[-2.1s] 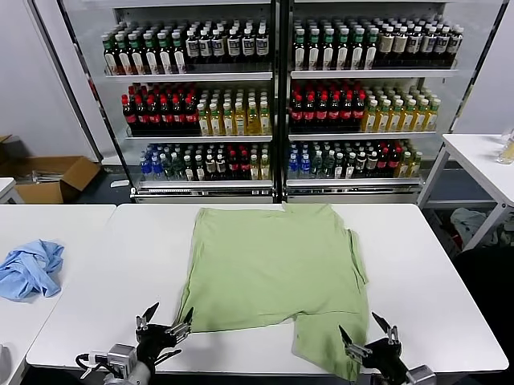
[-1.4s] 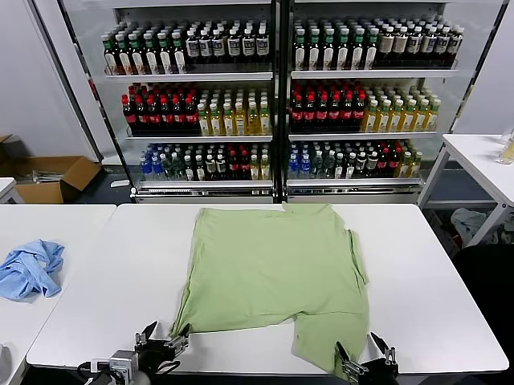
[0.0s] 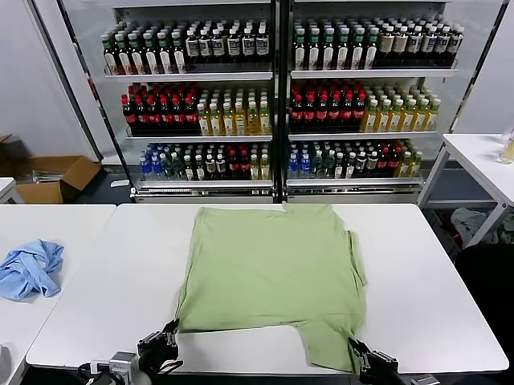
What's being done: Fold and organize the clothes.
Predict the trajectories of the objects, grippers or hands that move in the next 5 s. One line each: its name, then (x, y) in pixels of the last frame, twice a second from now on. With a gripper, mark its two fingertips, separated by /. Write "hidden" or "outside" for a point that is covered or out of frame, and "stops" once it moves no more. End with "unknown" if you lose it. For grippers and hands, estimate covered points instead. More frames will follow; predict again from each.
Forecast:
green polo shirt: (276, 274) (269, 290) (266, 294) (267, 269) (266, 268) (266, 266) (266, 265) (266, 265) (266, 265) (265, 268) (261, 277)
robot's left gripper: (175, 320)/(177, 321) (160, 341)/(162, 341) (156, 320)/(158, 320) (164, 289)/(166, 289) (177, 274)/(178, 274) (175, 267)/(177, 267) (161, 272)/(179, 273) (162, 280)/(192, 281) (166, 294)/(184, 294) (175, 299)/(177, 299) (164, 315)/(166, 315)
robot's right gripper: (351, 345)/(349, 346) (345, 358)/(343, 359) (347, 320)/(344, 321) (342, 287)/(340, 288) (343, 281)/(341, 282) (341, 280)/(335, 281) (356, 278)/(333, 282) (362, 298)/(332, 303) (349, 303)/(333, 305) (342, 306)/(339, 306) (345, 314)/(342, 315)

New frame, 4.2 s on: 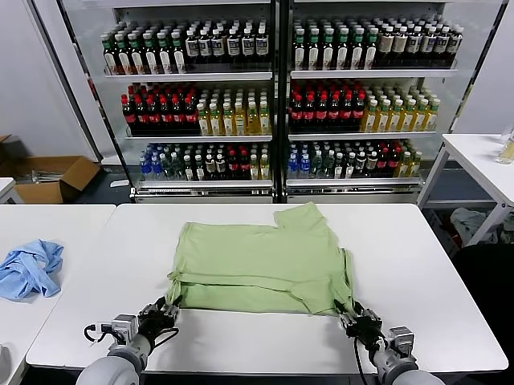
green polo shirt: (266, 265) (264, 270) (260, 283) (256, 294) stops
robot's left gripper: (171, 296)/(182, 296) (173, 303)/(174, 303) (160, 324)/(162, 324) (149, 322)/(162, 324) (149, 285)/(181, 289) (150, 251)/(180, 254) (157, 240)/(184, 242) (154, 240)/(180, 242) (154, 242)/(178, 245) (156, 241)/(179, 244) (169, 244)/(178, 246)
robot's right gripper: (345, 304)/(336, 305) (344, 308)/(341, 308) (345, 322)/(342, 323) (350, 318)/(335, 322) (358, 269)/(327, 275) (330, 230)/(302, 233) (321, 212)/(296, 214) (318, 216)/(294, 216) (313, 218)/(289, 219) (310, 221)/(289, 221) (306, 225)/(300, 225)

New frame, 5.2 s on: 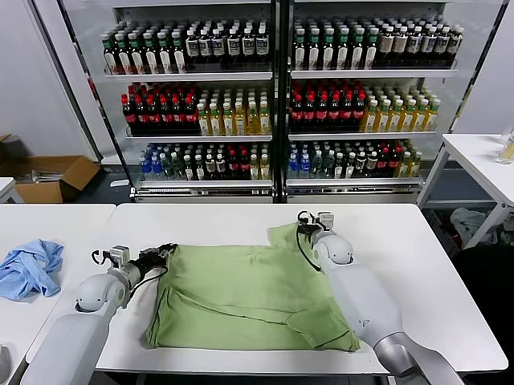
green polo shirt: (256, 294) (256, 294) (256, 295) (254, 302) (254, 309) stops
robot's left gripper: (174, 245)/(177, 245) (174, 239)/(175, 240) (170, 243)/(172, 243) (166, 258)/(168, 259) (163, 270)/(164, 271) (162, 278)/(163, 279) (162, 285)/(163, 286) (154, 281)/(164, 283) (144, 288)/(172, 285) (147, 300)/(177, 292) (165, 300)/(182, 296)
robot's right gripper: (303, 225)/(301, 225) (305, 220)/(303, 220) (317, 230)/(315, 230) (329, 250)/(327, 250) (333, 269)/(331, 269) (338, 277)/(335, 277) (339, 290)/(337, 290) (347, 290)/(336, 291) (357, 285)/(328, 287) (360, 276)/(327, 279) (359, 274)/(326, 277)

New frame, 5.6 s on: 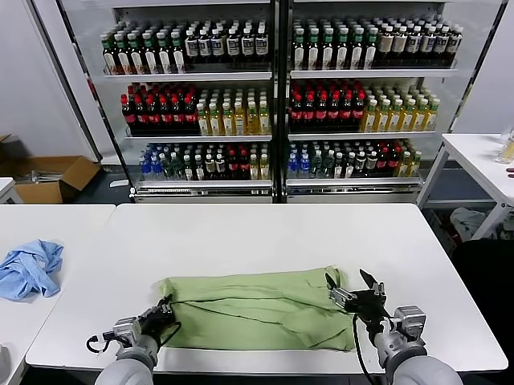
green polo shirt: (256, 311) (202, 307) (183, 303) (204, 301) (206, 301) stops
robot's left gripper: (166, 293)/(168, 293) (89, 278)/(92, 278) (132, 268)/(134, 268) (198, 269)/(200, 268) (222, 269)/(224, 268) (233, 268)/(245, 263) (168, 275)/(197, 267) (148, 286)/(179, 282) (148, 294)/(179, 291) (159, 298)/(176, 296) (168, 294)/(171, 293)
robot's right gripper: (359, 272)/(326, 275) (356, 269)/(323, 273) stops

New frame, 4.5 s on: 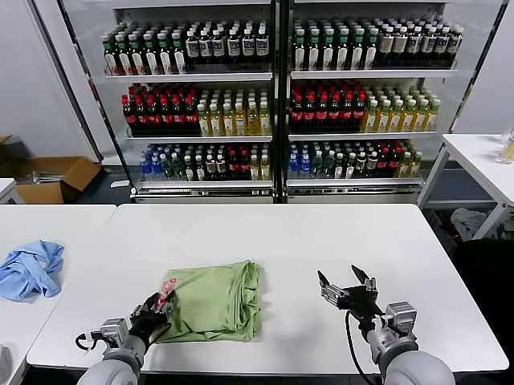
green polo shirt: (210, 302) (209, 302) (140, 298) (162, 295) (184, 292) (202, 290) (211, 292) (211, 292) (209, 293) (240, 289) (273, 286)
robot's left gripper: (159, 298)/(176, 296) (168, 294)/(171, 293) (100, 269)/(102, 268) (126, 250)/(128, 249) (213, 260)/(215, 259) (233, 248)/(243, 245) (173, 242)/(203, 240) (142, 252)/(177, 252) (143, 256)/(179, 257) (142, 253)/(178, 257) (155, 251)/(190, 260)
robot's right gripper: (351, 269)/(318, 274) (353, 270)/(320, 275) (357, 267)/(323, 271) (363, 266)/(329, 270) (360, 268)/(326, 272) (359, 266)/(325, 271) (316, 274)/(286, 280) (269, 280)/(243, 287) (255, 284)/(244, 286) (272, 273)/(270, 274) (317, 271)/(315, 271)

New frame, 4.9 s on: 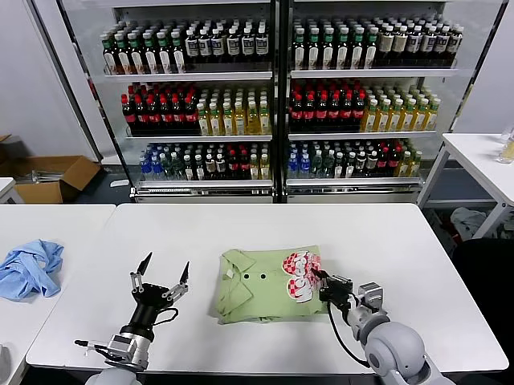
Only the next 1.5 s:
robot's left gripper: (152, 251)/(187, 259) (164, 248)/(199, 260) (162, 242)/(195, 256) (147, 235)/(182, 246)
robot's right gripper: (314, 271)/(312, 272) (329, 267)/(318, 270) (350, 256)/(320, 265) (362, 238)/(331, 246)

